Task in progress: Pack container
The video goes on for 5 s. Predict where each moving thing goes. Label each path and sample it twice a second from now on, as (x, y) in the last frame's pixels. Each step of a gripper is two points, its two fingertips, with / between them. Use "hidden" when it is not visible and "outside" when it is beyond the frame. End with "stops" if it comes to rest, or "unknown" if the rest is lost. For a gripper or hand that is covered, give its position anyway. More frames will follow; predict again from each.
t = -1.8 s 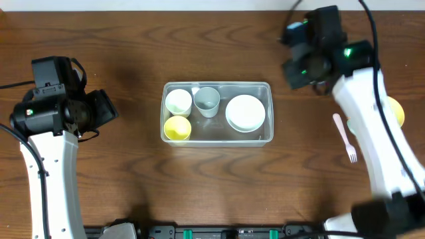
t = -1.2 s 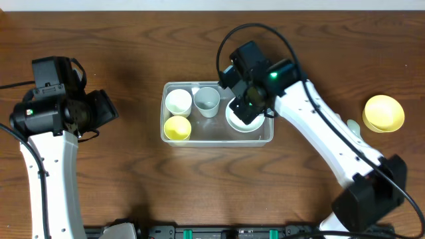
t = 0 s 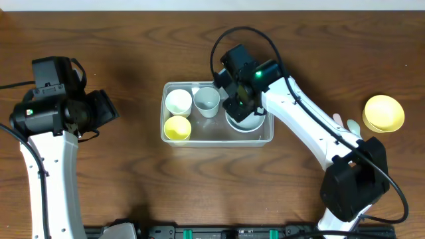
yellow bowl: (383, 114) (383, 114) (383, 114) (383, 114) (383, 114) (383, 114) (382, 118) (371, 105) (352, 75) (272, 72) (247, 102)
robot's right gripper: (234, 112)/(240, 108) (361, 52)/(392, 63) (380, 97)/(404, 113) (364, 101)/(387, 114) (357, 106)/(379, 118) (360, 113)/(370, 119) (363, 116)/(366, 117) (366, 117)/(366, 117) (337, 70)/(337, 70) (238, 96)/(238, 96) (233, 111)/(233, 111)

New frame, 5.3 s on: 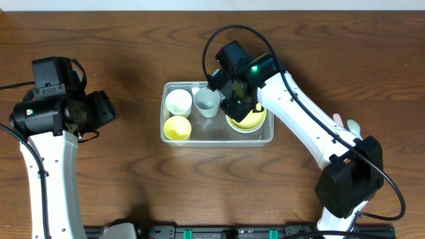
robot's right gripper: (232, 114)/(236, 110) (231, 109)/(236, 103) (336, 60)/(362, 62) (356, 116)/(381, 126) (333, 124)/(368, 135) (337, 127)/(372, 130) (331, 142)/(359, 143) (337, 147)/(365, 151) (335, 152)/(361, 156) (341, 151)/(355, 153) (343, 151)/(352, 153)

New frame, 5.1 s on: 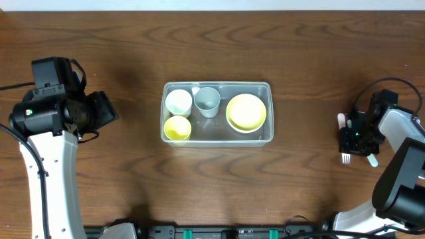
pink plastic fork: (343, 139) (343, 138) (343, 136) (324, 108) (254, 81) (214, 115) (215, 124) (216, 134) (216, 137) stops
robot's right gripper: (344, 151)/(351, 153) (344, 151)/(351, 152) (344, 150)/(351, 151) (333, 115)/(340, 115) (256, 95)/(258, 88) (229, 125)/(230, 118) (233, 137)/(234, 129) (232, 141)/(234, 125) (256, 85)/(273, 66) (350, 95)/(374, 88) (339, 114)/(360, 110)

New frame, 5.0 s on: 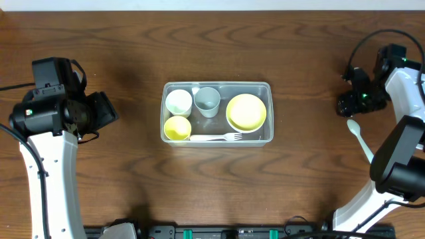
robot's right gripper: (339, 114)/(360, 110) (340, 121)/(368, 119) (346, 114)/(381, 111) (342, 121)/(376, 116) (339, 129)/(370, 126) (339, 132)/(369, 128) (340, 132)/(365, 128) (342, 131)/(361, 129) (345, 130)/(358, 129) stops

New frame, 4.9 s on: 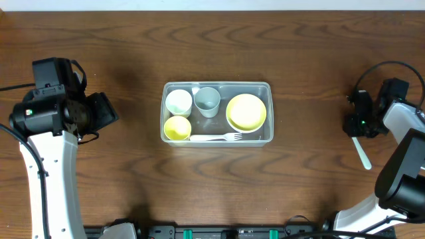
mint green plastic spoon: (357, 145) (352, 120) (315, 86) (252, 117) (236, 133) (231, 134) (228, 136) (226, 136) (226, 136) (216, 141) (215, 141)
robot's left gripper: (88, 123)/(111, 111) (88, 123)/(111, 111) (88, 123)/(111, 112) (88, 124)/(111, 112) (89, 124)/(111, 113) (89, 124)/(111, 113) (89, 124)/(111, 113) (89, 124)/(111, 113) (89, 124)/(111, 113) (89, 124)/(111, 113) (101, 112)/(128, 105)
robot's right gripper: (347, 130)/(356, 129) (346, 126)/(355, 126) (293, 70)/(302, 64) (219, 114)/(224, 105) (213, 131)/(217, 124) (210, 135)/(213, 127) (207, 141)/(209, 133) (205, 141)/(207, 132) (205, 141)/(207, 131) (205, 143)/(207, 130) (227, 82)/(252, 67)

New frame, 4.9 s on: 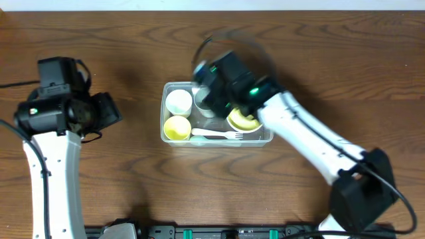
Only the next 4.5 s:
robot's left gripper: (94, 119)/(118, 110) (107, 103)/(143, 101) (105, 110)/(143, 111) (97, 154)/(139, 157) (94, 159)/(137, 162) stops
robot's right gripper: (210, 99)/(225, 85) (299, 67)/(334, 70) (323, 84)/(358, 94) (319, 138)/(355, 148) (317, 145)/(352, 155) (317, 148)/(352, 159) (310, 139)/(348, 136) (303, 131)/(341, 123) (300, 136)/(336, 128) (300, 136)/(336, 128)

